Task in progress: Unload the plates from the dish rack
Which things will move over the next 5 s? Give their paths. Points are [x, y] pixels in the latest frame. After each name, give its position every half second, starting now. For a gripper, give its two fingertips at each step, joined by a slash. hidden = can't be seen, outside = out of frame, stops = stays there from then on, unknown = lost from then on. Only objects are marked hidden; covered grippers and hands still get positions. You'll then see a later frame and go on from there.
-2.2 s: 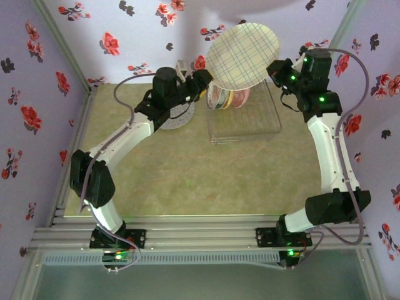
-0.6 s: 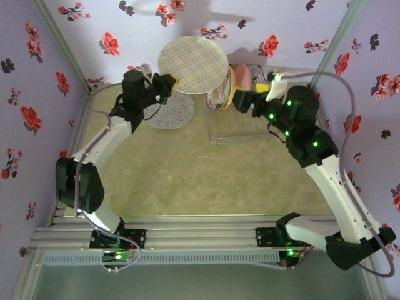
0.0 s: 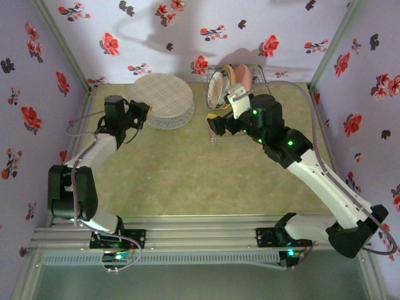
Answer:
white plaid plate: [162, 95] [163, 107] [165, 112] [166, 111] stops
robot's left gripper: [150, 107]/[150, 107] [152, 118]/[152, 117] [154, 122]/[154, 121] [155, 120]/[155, 119] [155, 118]/[157, 112] [155, 119]/[158, 112] [155, 122]/[159, 114] [153, 125]/[158, 117] [151, 127]/[157, 118] [144, 122]/[153, 112] [146, 95]/[156, 85]
robot's right gripper: [211, 114]/[234, 98] [209, 113]/[232, 97] [209, 113]/[232, 97] [209, 113]/[232, 98] [209, 113]/[232, 98] [208, 113]/[231, 98] [208, 112]/[231, 97] [208, 112]/[231, 97] [208, 112]/[231, 97] [227, 94]/[254, 85] [258, 74]/[279, 77]

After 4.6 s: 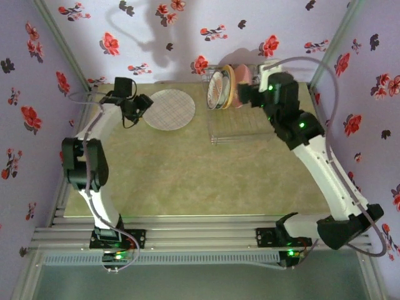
pink plate: [241, 86] [241, 86] [241, 86] [240, 86] [240, 86] [240, 86] [240, 85] [242, 80] [248, 68] [261, 59] [256, 61]
robot's left gripper: [142, 116]/[150, 105] [150, 96]/[161, 88] [153, 100]/[165, 97] [155, 102]/[167, 100] [153, 105]/[165, 102] [153, 105]/[165, 102] [153, 105]/[165, 102] [153, 103]/[165, 101] [153, 100]/[165, 97] [163, 91]/[174, 88] [191, 86]/[202, 83]
robot's right gripper: [244, 84]/[272, 80] [253, 77]/[273, 79] [247, 87]/[262, 88] [249, 83]/[258, 83] [244, 82]/[257, 83] [248, 83]/[253, 83] [250, 83]/[252, 83] [252, 79]/[253, 78] [262, 68]/[263, 68] [281, 60]/[282, 60] [289, 64]/[290, 64]

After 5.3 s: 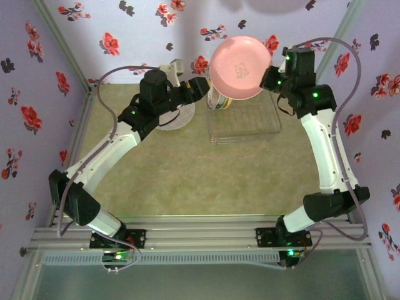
pink plate: [241, 67] [226, 72] [223, 74] [220, 78] [201, 91] [182, 103] [168, 120] [175, 146] [178, 150] stops
robot's left gripper: [200, 87]/[210, 82] [203, 87]/[210, 84] [203, 88]/[204, 87] [198, 86]/[200, 85] [158, 97]/[159, 96] [149, 118]/[150, 116] [155, 132]/[156, 131] [159, 155]/[160, 154] [161, 158]/[162, 157] [161, 159]/[163, 158] [157, 164]/[165, 159]
robot's right gripper: [268, 75]/[269, 76] [252, 82]/[253, 82] [247, 85]/[248, 85] [240, 83]/[253, 91] [220, 104]/[242, 95] [211, 109]/[234, 97] [208, 110]/[231, 98] [207, 111]/[229, 99] [206, 111]/[228, 99] [205, 112]/[227, 100] [212, 104]/[236, 94]

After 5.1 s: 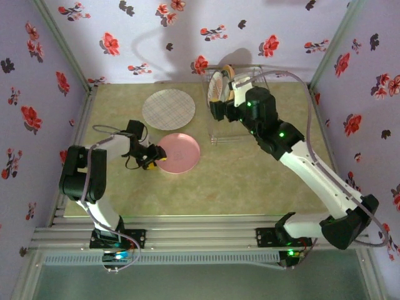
yellow plate: [227, 87] [227, 87] [227, 87] [227, 87] [227, 87] [227, 87] [228, 86] [228, 81] [231, 74] [246, 63] [261, 66]
robot's left gripper: [156, 165]/[165, 159] [150, 163]/[164, 156] [138, 149]/[153, 140] [130, 137]/[146, 129] [124, 126]/[138, 119] [125, 123]/[138, 115] [125, 122]/[139, 115] [125, 121]/[138, 114] [126, 118]/[138, 111] [129, 107]/[141, 99] [172, 98]/[184, 92]
robot's right gripper: [215, 100]/[241, 90] [235, 75]/[258, 74] [229, 76]/[245, 75] [229, 80]/[239, 80] [230, 78]/[237, 77] [232, 78]/[237, 78] [234, 78]/[236, 77] [233, 73]/[235, 73] [236, 65]/[237, 65] [253, 53]/[254, 53] [286, 54]/[288, 54]

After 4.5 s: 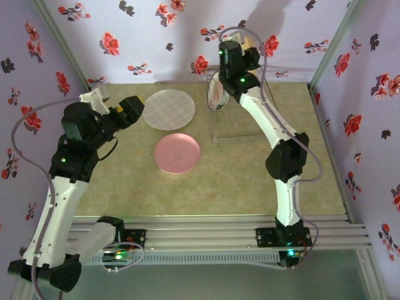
yellow plate: [247, 62] [262, 66] [252, 86] [238, 91] [217, 109] [194, 130] [184, 140] [178, 148] [177, 151] stops
robot's left gripper: [130, 106]/[142, 99] [175, 97]/[187, 91] [212, 101]/[227, 99] [212, 106]/[215, 105] [206, 104]/[206, 104] [172, 130]/[172, 130] [159, 160]/[159, 160] [156, 162]/[157, 162] [158, 161]/[159, 161] [157, 160]/[161, 158] [153, 161]/[163, 155]
robot's right gripper: [255, 52]/[256, 52] [287, 55]/[289, 55] [281, 83]/[282, 83] [262, 91]/[263, 91] [245, 92]/[260, 96] [229, 97]/[251, 98] [211, 120]/[232, 117] [210, 120]/[230, 117] [208, 120]/[228, 118] [207, 120]/[227, 118] [211, 115]/[232, 113]

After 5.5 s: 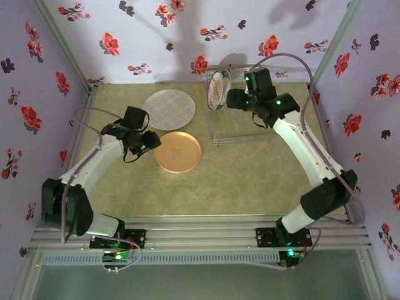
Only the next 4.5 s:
white plate with green rim: [223, 89] [223, 89] [223, 89] [223, 89] [223, 89] [224, 86] [224, 84] [238, 68] [259, 69] [242, 81]
robot's left gripper: [148, 149]/[157, 144] [144, 121]/[153, 116] [137, 102]/[145, 98] [135, 103]/[143, 98] [135, 103]/[142, 98] [135, 103]/[142, 98] [134, 102]/[142, 97] [137, 100]/[144, 95] [170, 94]/[178, 90] [200, 94]/[209, 89]
robot's right gripper: [233, 97]/[252, 99] [233, 87]/[245, 88] [229, 84]/[236, 85] [229, 86]/[233, 87] [230, 85]/[231, 85] [228, 84]/[229, 84] [231, 78]/[232, 77] [249, 61]/[250, 61] [271, 68]/[272, 68] [260, 82]/[261, 82]

